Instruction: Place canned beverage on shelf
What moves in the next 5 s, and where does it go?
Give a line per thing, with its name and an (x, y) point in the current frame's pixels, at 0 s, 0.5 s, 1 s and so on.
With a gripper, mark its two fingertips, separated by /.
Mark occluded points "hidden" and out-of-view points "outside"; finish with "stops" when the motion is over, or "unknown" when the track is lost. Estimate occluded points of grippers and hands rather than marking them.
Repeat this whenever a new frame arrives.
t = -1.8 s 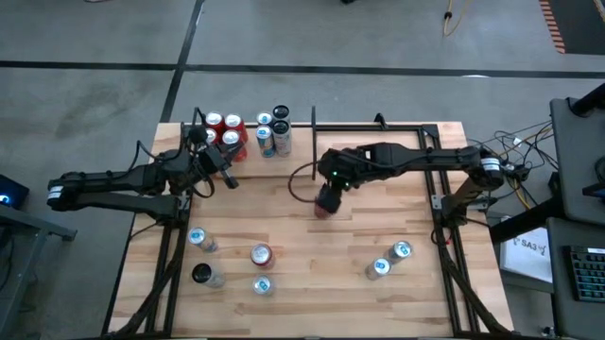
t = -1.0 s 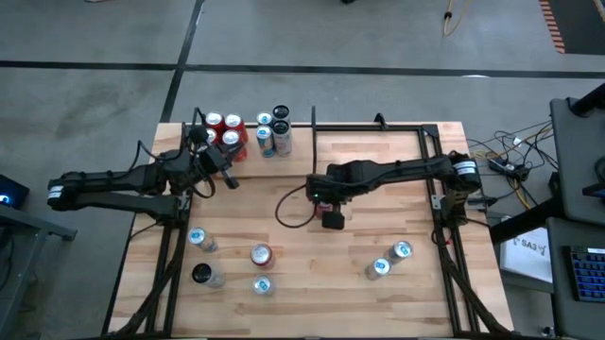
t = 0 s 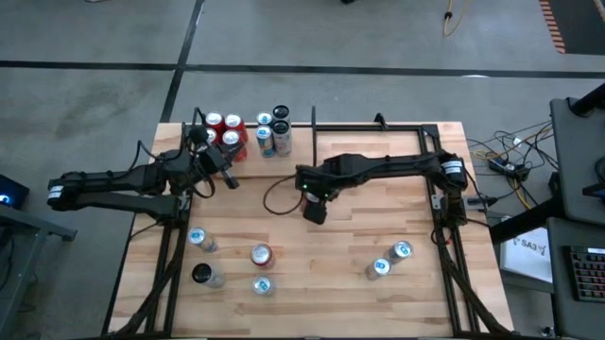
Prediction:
red soda can: (314, 197) (301, 186) (294, 176) (295, 171) (296, 166) (297, 163) (296, 163) (296, 162) (296, 160) stops
robot's right gripper: (312, 206)/(318, 191) (292, 198)/(297, 182) (293, 178)/(300, 163) (295, 168)/(301, 153) (298, 164)/(305, 149) (298, 164)/(304, 149) (296, 164)/(303, 148) (295, 164)/(302, 147) (293, 160)/(300, 143) (289, 153)/(294, 142) (292, 149)/(292, 148)

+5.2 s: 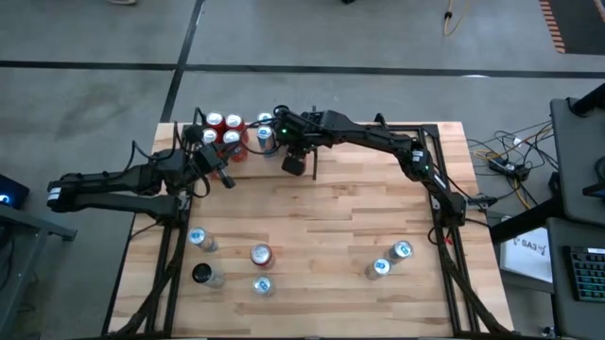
robot's left gripper: (240, 141)/(240, 141) (240, 141)/(240, 141) (240, 141)/(240, 141) (240, 141)/(240, 141) (251, 168)/(251, 168) (257, 188)/(257, 188) (266, 221)/(266, 221) (258, 249)/(258, 249) (261, 253)/(260, 255) (260, 240)/(257, 264) (260, 238)/(257, 264)
robot's right gripper: (293, 148)/(293, 148) (296, 146)/(296, 146) (297, 146)/(297, 146) (295, 141)/(295, 141) (295, 163)/(295, 163) (289, 199)/(289, 199) (294, 230)/(294, 230) (320, 232)/(320, 232) (326, 232)/(326, 232) stops

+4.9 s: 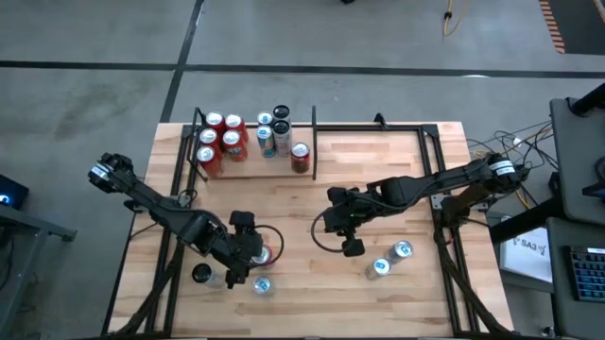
red soda can: (263, 257) (263, 257) (264, 256) (265, 256) hidden hidden hidden (254, 166) stops
robot's left gripper: (261, 239)/(257, 265) (261, 238)/(258, 264) (264, 241)/(261, 266) (266, 243)/(263, 262) (258, 228)/(253, 247) (254, 178)/(251, 196) (253, 158)/(253, 175) (253, 153)/(254, 169) (253, 149)/(254, 166) stops

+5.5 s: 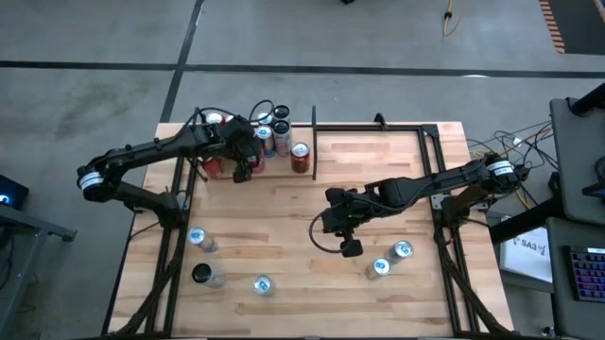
robot's left gripper: (253, 145)/(255, 164) (252, 145)/(255, 164) (252, 143)/(255, 163) (250, 131)/(254, 153) (249, 148)/(249, 150) (248, 152)/(248, 152) (243, 149)/(243, 149) (249, 154)/(249, 154) (245, 157)/(245, 157) (257, 149)/(257, 149) (257, 151)/(257, 151)

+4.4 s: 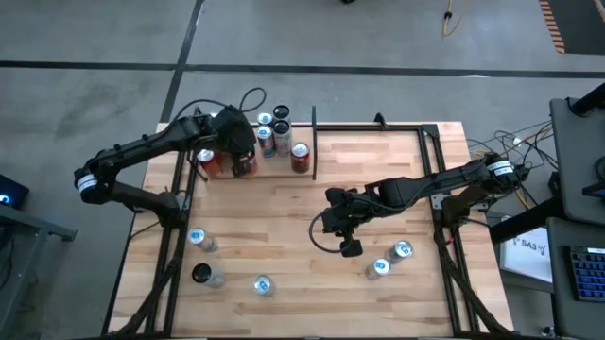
red soda can: (248, 161) (245, 161) (243, 161) (241, 162) (239, 163) (238, 165) (237, 165) (236, 164) (234, 163) (233, 162) hidden
robot's left gripper: (251, 151)/(251, 151) (259, 152)/(259, 152) (253, 153)/(253, 153) (250, 154)/(250, 154) (244, 159)/(244, 159) (235, 171)/(235, 171) (233, 165)/(233, 165) (231, 166)/(231, 166) (236, 167)/(236, 167) (233, 166)/(233, 166) (245, 167)/(245, 167)

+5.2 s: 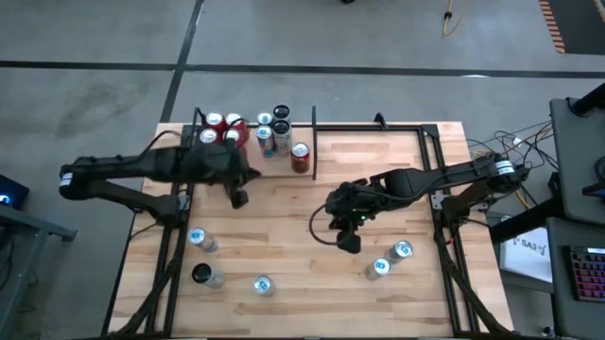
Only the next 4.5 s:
slim silver can with blue tab: (377, 269) hidden hidden hidden hidden hidden hidden hidden hidden (326, 240)
robot's left gripper: (261, 174)/(261, 174) (270, 194)/(270, 194) (275, 200)/(275, 200) (276, 200)/(276, 200) (276, 200)/(276, 200) (276, 199)/(276, 199) (276, 199)/(276, 199) (276, 199)/(276, 199) (276, 202)/(276, 202) (289, 223)/(289, 223)
robot's right gripper: (330, 228)/(330, 228) (343, 255)/(343, 255) (373, 287)/(373, 286) (387, 275)/(387, 275) (384, 273)/(386, 271) (373, 272)/(391, 262) (370, 273)/(389, 263) (369, 271)/(384, 264) (362, 266)/(374, 257) (334, 244)/(338, 229)

